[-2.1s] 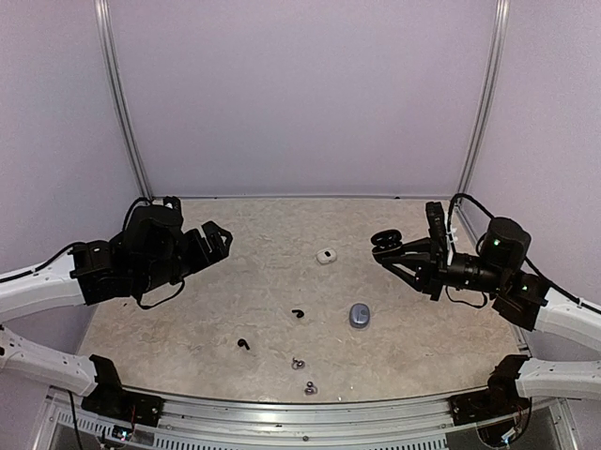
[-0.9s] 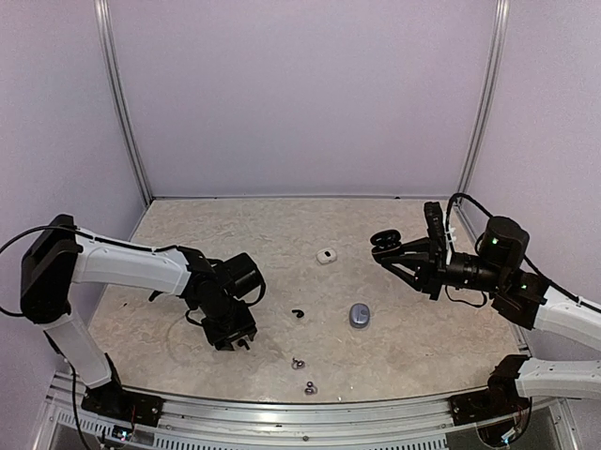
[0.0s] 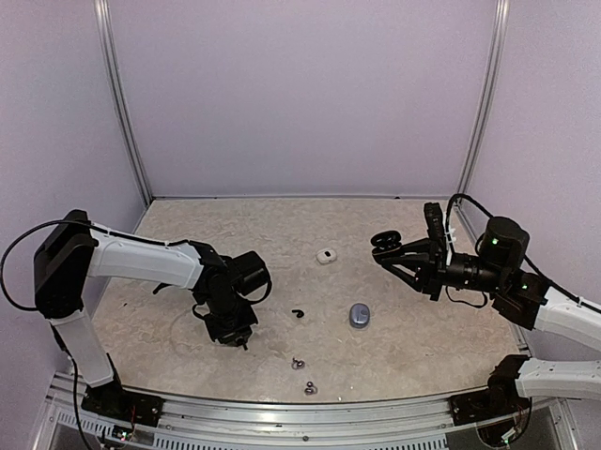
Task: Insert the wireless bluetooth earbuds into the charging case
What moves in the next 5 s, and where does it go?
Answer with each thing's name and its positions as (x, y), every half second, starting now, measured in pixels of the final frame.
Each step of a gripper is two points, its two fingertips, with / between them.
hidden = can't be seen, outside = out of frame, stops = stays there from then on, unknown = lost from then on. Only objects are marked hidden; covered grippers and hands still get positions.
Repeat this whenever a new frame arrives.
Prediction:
black charging case: (386, 242) (387, 240) (380, 243) (381, 249) (393, 227) stops
black earbud: (242, 343) (248, 285) (281, 219) (345, 239) (357, 235) (362, 225) (370, 222) (375, 218) stops
robot's left gripper: (237, 344)/(244, 341) (243, 286)/(249, 283) (276, 213)/(281, 211) (344, 225)/(349, 231) (352, 225)/(359, 228) (356, 214)/(363, 216) (363, 213)/(370, 215) (368, 210)/(376, 211) (369, 215)/(377, 216) (369, 216)/(377, 217) (371, 221)/(380, 223)
robot's right gripper: (384, 261)/(387, 253) (385, 259)/(387, 251) (379, 262)/(379, 252) (381, 268)/(379, 258) (388, 244)/(389, 234) (384, 242)/(388, 231) stops

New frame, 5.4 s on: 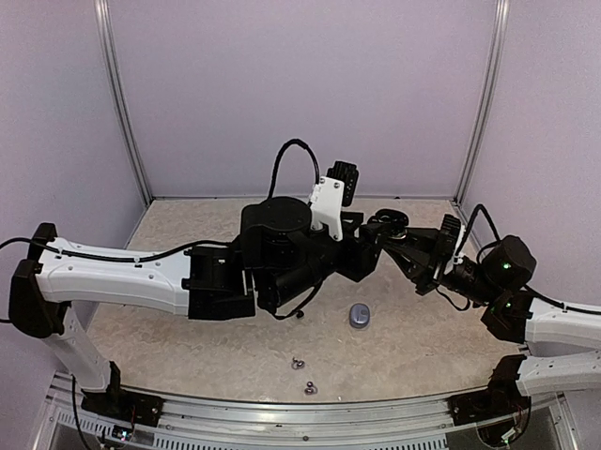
black charging case: (391, 225) (392, 223) (383, 235) (378, 234) (379, 233) (380, 229) (380, 232) (379, 236) (381, 236) (380, 240) (371, 256)
black earbud: (377, 222) (375, 221) (366, 237) (362, 236) (363, 234) (364, 231) (363, 234) (363, 239) (366, 238) (365, 243) (357, 260)
robot's left gripper: (363, 219)/(390, 229) (339, 243)/(375, 279) (285, 188)/(319, 212) (311, 212)/(344, 233) (320, 211)/(354, 234) (333, 223)/(364, 250) (318, 213)/(347, 236) (326, 213)/(355, 235) (330, 215)/(357, 238) (326, 221)/(347, 254) (325, 259)/(330, 300)
robot's right gripper: (383, 241)/(388, 230) (384, 241)/(389, 229) (380, 259)/(379, 245) (373, 255)/(373, 243) (373, 253)/(374, 241) (375, 250)/(375, 237) (375, 253)/(375, 240) (375, 258)/(374, 245) (377, 257)/(376, 244) (375, 259)/(374, 247) (370, 283)/(367, 271)

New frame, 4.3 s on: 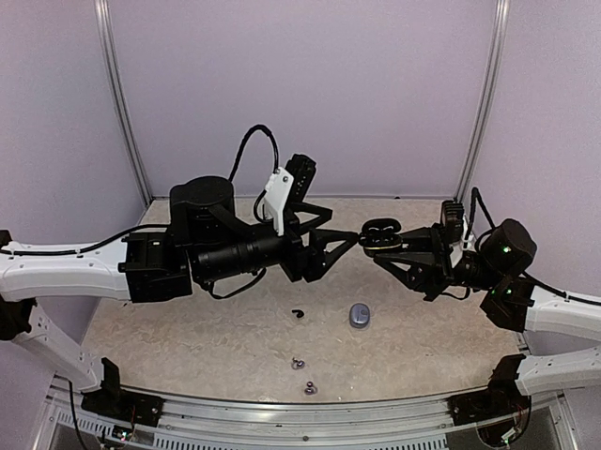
black charging case: (381, 235) (377, 250) (361, 269) (356, 277) (354, 282) (355, 280) (355, 276) (356, 271) stops
black earbud: (366, 238) (362, 253) (348, 274) (343, 283) hidden hidden hidden hidden hidden (340, 267) (343, 272)
robot's left gripper: (331, 215)/(357, 239) (319, 235)/(331, 280) (330, 271)/(331, 303) (335, 279)/(334, 302) (339, 285)/(337, 302) (339, 289)/(338, 299) (340, 277)/(340, 287) (342, 259)/(344, 271) (367, 242)/(377, 271) (318, 209)/(335, 248) (314, 229)/(326, 272)
robot's right gripper: (377, 257)/(376, 244) (375, 269)/(373, 257) (364, 290)/(360, 279) (359, 297)/(354, 287) (358, 303)/(353, 293) (357, 303)/(352, 292) (354, 292)/(352, 282) (352, 277)/(352, 267) (348, 282)/(348, 273) (350, 282)/(349, 272) (355, 288)/(352, 277)

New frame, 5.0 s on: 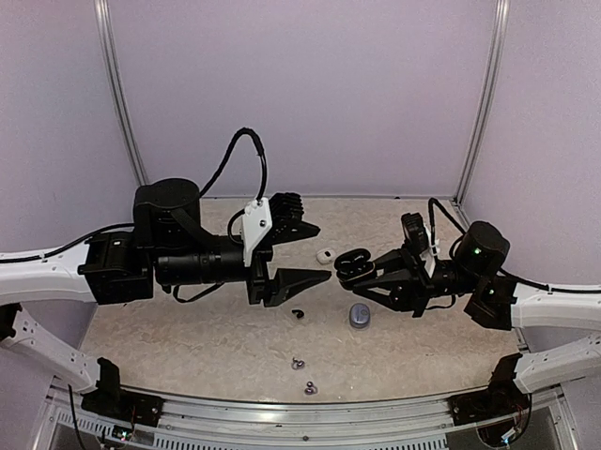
black charging case: (355, 267) (355, 267) (356, 269) (356, 269) (357, 269) (358, 268) (360, 265) (362, 266) (366, 264) (382, 259) (384, 264)
black earbud: (344, 272) (344, 271) (345, 274) (346, 273) (346, 272) (347, 270) (350, 266) (354, 268) (358, 266) (374, 262) (377, 268)
robot's left gripper: (318, 232)/(329, 275) (335, 236)/(346, 272) (340, 229)/(354, 262) (333, 237)/(340, 278) (341, 252)/(347, 285) (346, 257)/(351, 283) (351, 253)/(355, 276) (353, 242)/(360, 279) (313, 217)/(330, 256) (277, 249)/(305, 267) (300, 287)/(311, 312)
robot's right gripper: (355, 288)/(352, 277) (355, 289)/(351, 278) (355, 291)/(351, 280) (357, 291)/(353, 279) (358, 292)/(353, 281) (358, 291)/(353, 280) (358, 287)/(354, 276) (362, 289)/(358, 277) (365, 284)/(362, 272) (380, 277)/(380, 267) (382, 282)/(382, 273)

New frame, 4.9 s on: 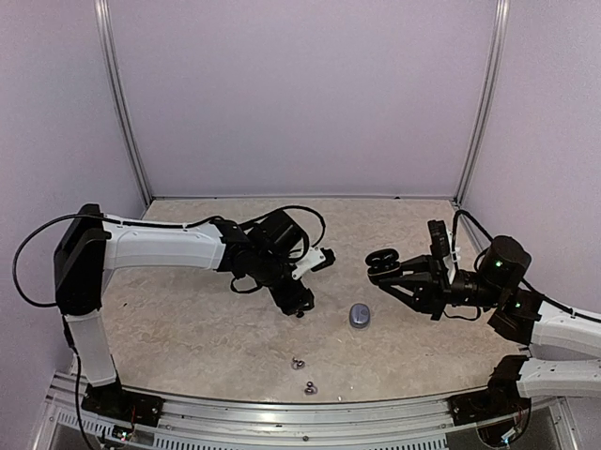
robot's left gripper: (297, 284)/(311, 308) (304, 301)/(307, 324) (298, 306)/(301, 317) (292, 309)/(299, 318) (288, 294)/(298, 307) (288, 299)/(293, 318) (290, 295)/(293, 314) (299, 293)/(302, 309) (299, 299)/(300, 313) (298, 307)/(299, 325) (295, 312)/(297, 327)

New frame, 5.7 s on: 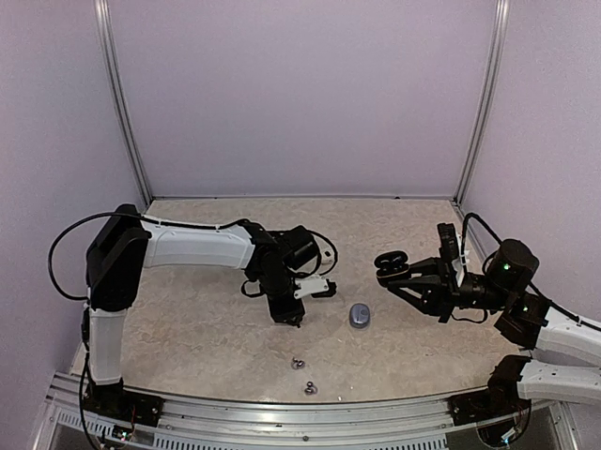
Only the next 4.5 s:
robot's left gripper: (292, 310)/(296, 325) (295, 298)/(304, 314) (290, 311)/(300, 328) (288, 311)/(298, 328) (297, 306)/(308, 317) (293, 311)/(304, 316) (294, 308)/(305, 314) (297, 316)/(307, 321) (298, 316)/(305, 320) (305, 267)/(311, 271)

